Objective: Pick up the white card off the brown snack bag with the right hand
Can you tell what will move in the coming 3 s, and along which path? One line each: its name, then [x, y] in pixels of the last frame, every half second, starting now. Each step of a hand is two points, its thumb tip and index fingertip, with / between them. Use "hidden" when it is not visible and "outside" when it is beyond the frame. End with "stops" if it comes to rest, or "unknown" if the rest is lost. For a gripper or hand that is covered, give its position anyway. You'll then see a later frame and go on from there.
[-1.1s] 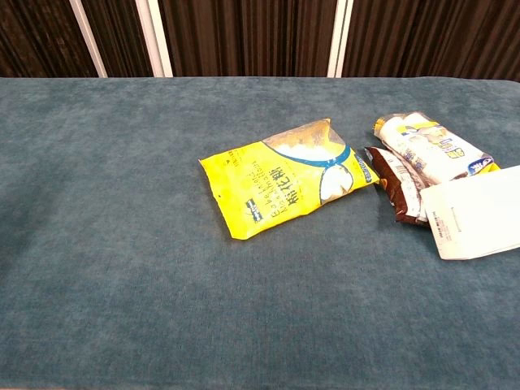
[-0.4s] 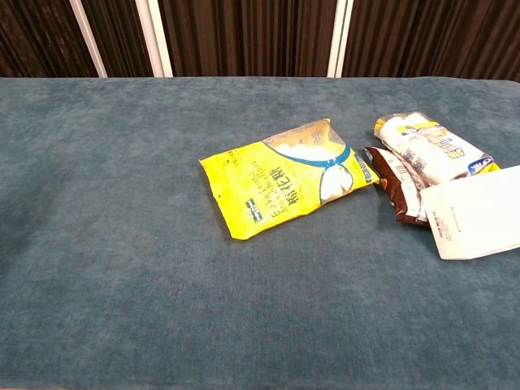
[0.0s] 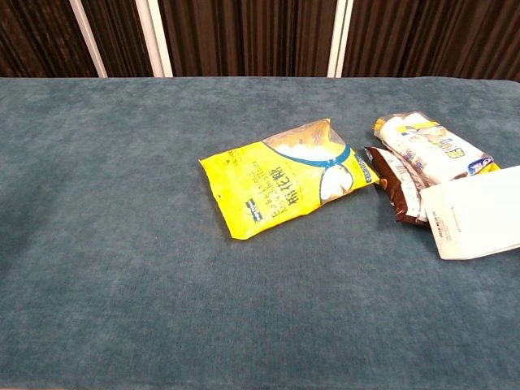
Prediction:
white card with barcode: [483, 212] [483, 212] [483, 212] [482, 212] [481, 210] [490, 172] [512, 83]
black robot hand: outside [518, 236]/[507, 133] [508, 261]/[468, 156] [491, 257]/[454, 155] [479, 256]/[443, 164] [474, 254]/[440, 172] outside

